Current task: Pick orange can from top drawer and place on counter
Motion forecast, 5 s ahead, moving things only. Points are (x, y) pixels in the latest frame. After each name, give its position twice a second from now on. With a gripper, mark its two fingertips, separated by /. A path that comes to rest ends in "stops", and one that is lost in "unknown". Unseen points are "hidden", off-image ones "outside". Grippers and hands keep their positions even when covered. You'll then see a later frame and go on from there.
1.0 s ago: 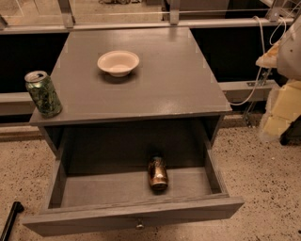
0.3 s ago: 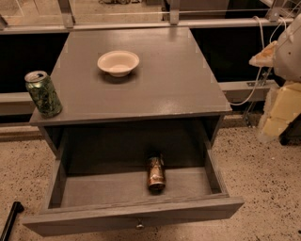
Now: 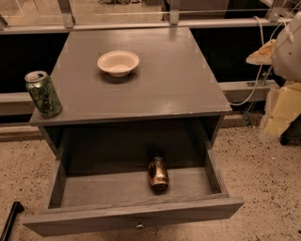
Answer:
robot gripper: (246, 60)/(264, 141) (232, 64)/(261, 138) (214, 72)/(256, 136) (198, 84)/(247, 141) (171, 109)/(224, 159) (153, 125)/(210, 171) (147, 133)/(206, 171) (138, 146)/(199, 171) (133, 162)/(195, 168) (133, 166)/(191, 167) (132, 171)/(186, 171)

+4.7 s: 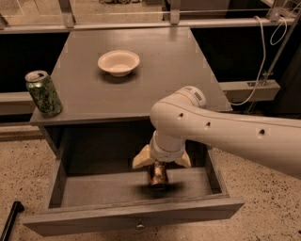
orange can: (158, 172) (158, 172) (160, 173) (162, 169) (160, 156) (162, 144) (169, 134) (171, 115) (172, 100) (172, 92) (174, 92)
robot gripper: (133, 167)/(190, 167) (131, 172)/(185, 174) (139, 177)/(181, 178) (148, 175)/(178, 176) (146, 163)/(174, 166) (147, 151)/(174, 157) (153, 143)/(181, 150) (154, 123)/(182, 132) (155, 105)/(182, 116) (156, 93)/(182, 105) (159, 92)/(185, 105)

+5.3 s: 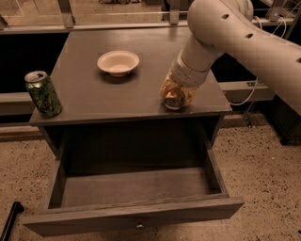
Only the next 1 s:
robot gripper: (160, 93)/(186, 106) (154, 85)/(202, 107) (155, 75)/(215, 102)

